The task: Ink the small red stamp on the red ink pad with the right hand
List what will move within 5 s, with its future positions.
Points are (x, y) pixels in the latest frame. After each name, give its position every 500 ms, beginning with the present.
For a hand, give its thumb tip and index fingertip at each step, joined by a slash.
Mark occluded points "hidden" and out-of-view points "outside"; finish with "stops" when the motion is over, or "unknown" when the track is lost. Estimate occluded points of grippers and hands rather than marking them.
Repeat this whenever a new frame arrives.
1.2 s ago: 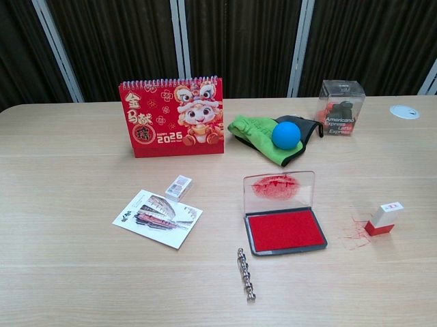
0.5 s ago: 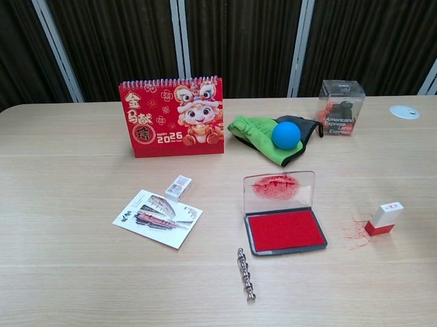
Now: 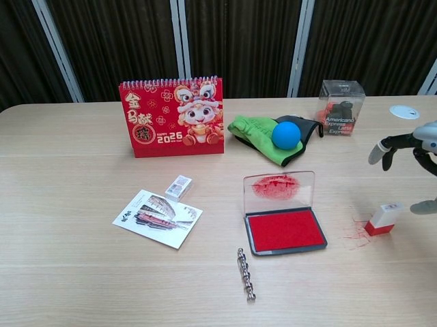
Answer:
small red and white stamp: (384, 219) (384, 219) (384, 219) (385, 218) (357, 202) (310, 209) (292, 216) (294, 221) (299, 215) (305, 199) (361, 194)
right robot hand: (412, 208)/(371, 161) (402, 218)/(369, 184) (391, 221)/(367, 200) (385, 217)/(376, 207) (359, 202)/(348, 193) (311, 210)/(298, 202) (291, 217)/(280, 209) (293, 222)/(282, 214) (298, 216)/(287, 207) (305, 200)/(295, 191) (361, 193)/(350, 185)

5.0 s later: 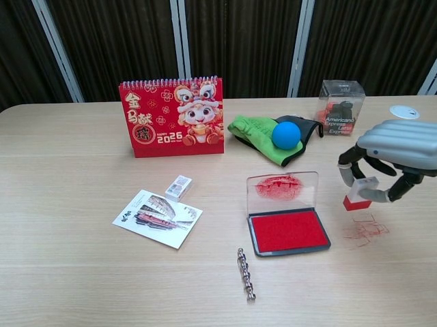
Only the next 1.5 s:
small red and white stamp: (361, 194) (369, 207) (371, 211) (371, 211)
right robot hand: (361, 193)/(350, 185) (369, 206)/(360, 198) (372, 208)/(355, 197) (382, 217)/(348, 190)

